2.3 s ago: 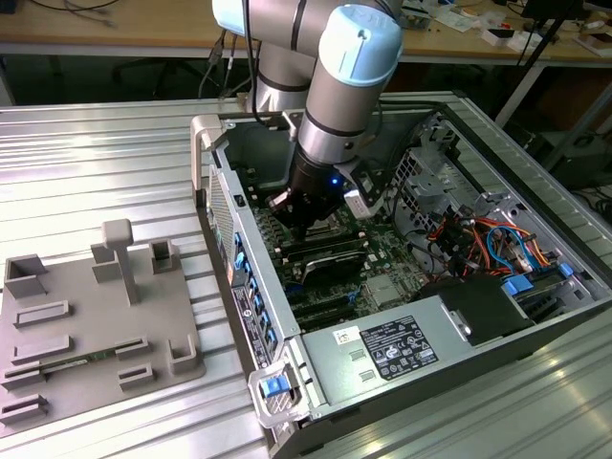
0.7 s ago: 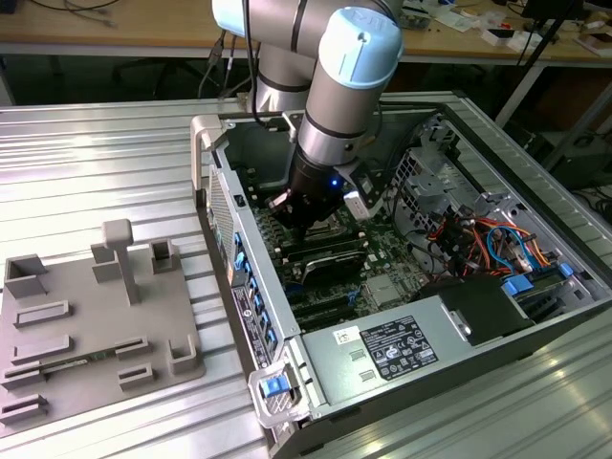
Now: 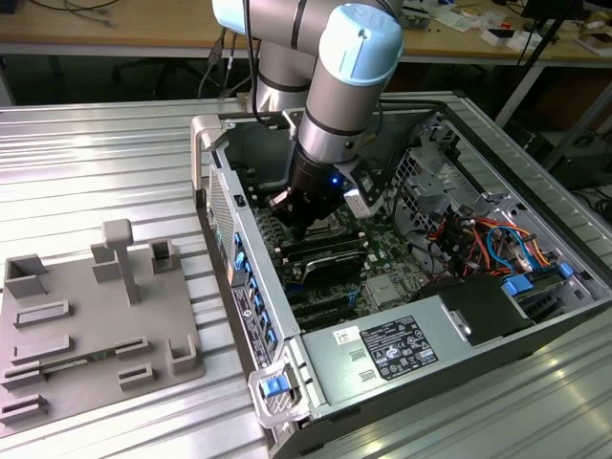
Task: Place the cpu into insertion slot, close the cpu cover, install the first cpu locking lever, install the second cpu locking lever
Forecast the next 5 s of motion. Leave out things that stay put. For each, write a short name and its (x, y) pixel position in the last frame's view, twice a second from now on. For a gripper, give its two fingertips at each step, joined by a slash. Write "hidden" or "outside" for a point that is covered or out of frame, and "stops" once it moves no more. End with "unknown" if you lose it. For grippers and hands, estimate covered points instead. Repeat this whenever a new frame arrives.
gripper: (301, 230)/(301, 230) (301, 230)/(300, 230) (300, 229)/(300, 229) (300, 230)/(299, 230) (299, 232)/(299, 232) (298, 231)/(298, 231) (299, 228)/(299, 228) (300, 223)/(300, 223) (302, 215)/(302, 215) (308, 211)/(308, 211) (320, 208)/(320, 208)

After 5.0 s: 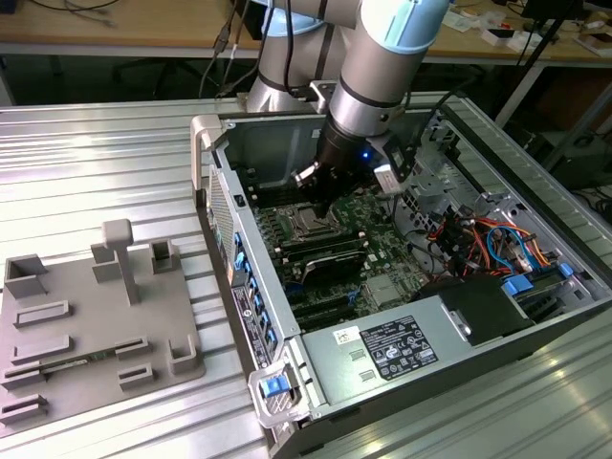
gripper: (320, 208)/(320, 208) (325, 208)/(324, 208) (325, 208)/(324, 208) (325, 208)/(324, 208) (326, 208)/(326, 208) (330, 211)/(330, 211) (334, 212)/(334, 212) (335, 217)/(335, 217) (314, 229)/(313, 229) (305, 233)/(305, 233) (304, 233)/(304, 234)

